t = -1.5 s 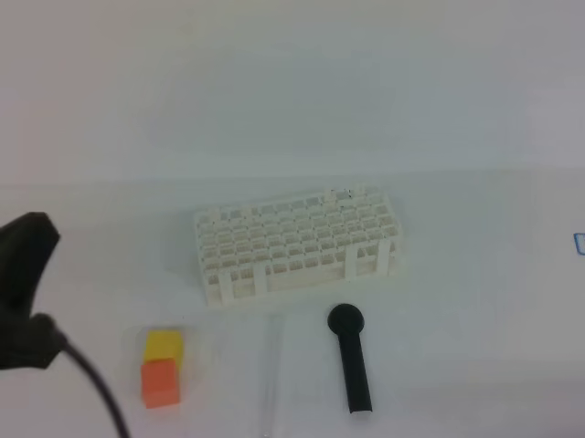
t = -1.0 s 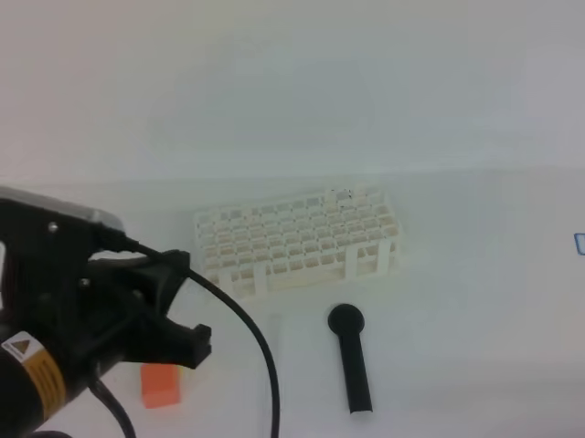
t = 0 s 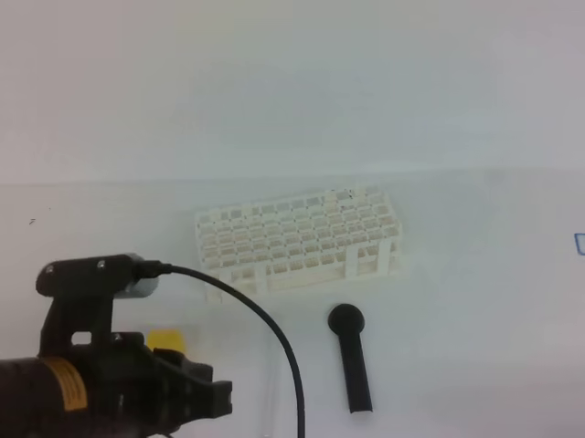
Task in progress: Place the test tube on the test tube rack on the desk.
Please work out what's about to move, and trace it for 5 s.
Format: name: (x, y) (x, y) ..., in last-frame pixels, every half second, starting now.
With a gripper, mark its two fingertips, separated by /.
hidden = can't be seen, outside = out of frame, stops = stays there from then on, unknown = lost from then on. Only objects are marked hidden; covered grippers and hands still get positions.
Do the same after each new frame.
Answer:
clear glass test tube: (271, 376) (271, 376) (271, 376) (271, 376) (271, 376) (271, 376) (275, 354) (279, 333) (324, 220) (349, 239) (375, 258)
left gripper: (183, 356)/(208, 370) (204, 360)/(229, 375) (224, 365)/(249, 380) (245, 370)/(269, 385) (248, 404)/(276, 407) (250, 420)/(277, 421) (255, 398)/(279, 400) (260, 376)/(280, 380) (293, 272)/(309, 279) (326, 291)/(343, 310) (358, 310)/(378, 340)

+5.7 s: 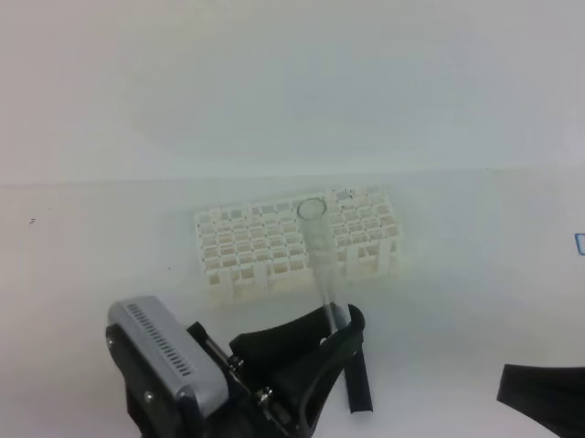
clear glass test tube: (325, 268) (396, 357) (403, 369) (410, 381) (415, 390) (413, 381) (412, 361) (412, 355) (411, 349) (413, 338) (438, 307)
left gripper: (332, 307)/(356, 326) (390, 391)/(413, 415) (395, 403)/(416, 423) (399, 415)/(420, 431) (403, 424)/(422, 436) (403, 417)/(423, 436) (403, 404)/(425, 429) (402, 401)/(424, 427) (401, 400)/(426, 424) (392, 390)/(425, 416) (339, 339)/(360, 356)
right gripper: (506, 370)/(500, 392) (432, 332)/(431, 365) (428, 329)/(427, 366) (425, 326)/(423, 367) (418, 325)/(417, 369) (404, 326)/(404, 365) (398, 305)/(398, 337) (398, 299)/(397, 330) (396, 291)/(395, 321) (402, 276)/(398, 306) (427, 243)/(417, 269)

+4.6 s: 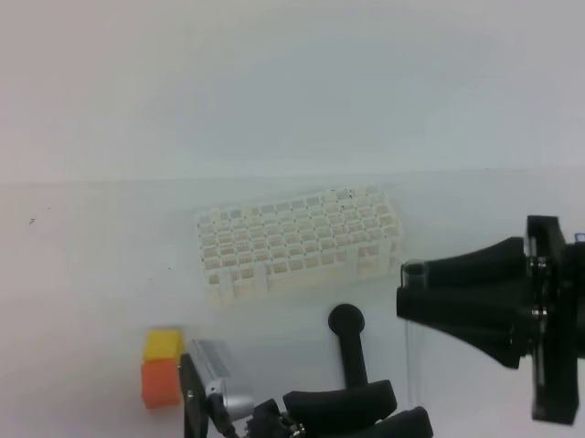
clear glass test tube: (414, 336) (444, 299) (450, 292) (450, 291) (450, 290) (450, 291) (448, 293) (446, 295) (448, 291) (477, 274) (507, 245)
left gripper: (389, 388)/(425, 414) (327, 326)/(344, 342) (314, 314)/(327, 328) (214, 269)/(229, 283) (113, 224)/(130, 239) outside outside outside outside outside outside
right gripper: (404, 273)/(399, 303) (433, 236)/(421, 260) (439, 228)/(426, 252) (438, 228)/(425, 252) (438, 228)/(425, 253) (437, 229)/(424, 253) (434, 232)/(422, 256) (432, 235)/(419, 259) (433, 234)/(420, 257) (460, 219)/(445, 239) (487, 193)/(472, 207)

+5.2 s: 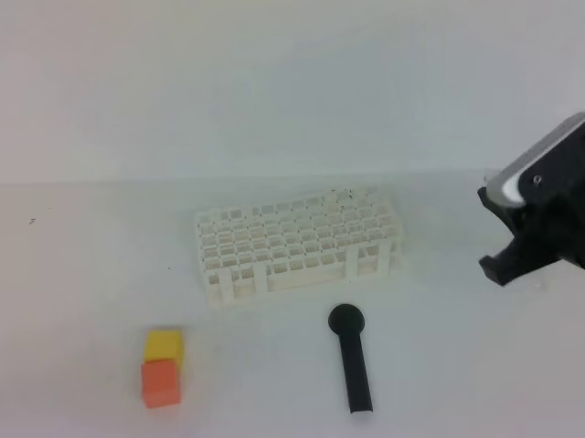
clear glass test tube: (516, 232) (361, 171) (246, 195) (199, 211) (197, 222) (201, 232) (205, 241) (207, 247) stops
right gripper: (494, 183)/(480, 193) (362, 115)/(343, 131) (241, 140)/(225, 156) (190, 158)/(175, 173) (186, 171)/(170, 185) (190, 174)/(173, 191) (194, 177)/(176, 196) (252, 160)/(234, 179) (389, 115)/(376, 129) (500, 92)/(490, 104) outside

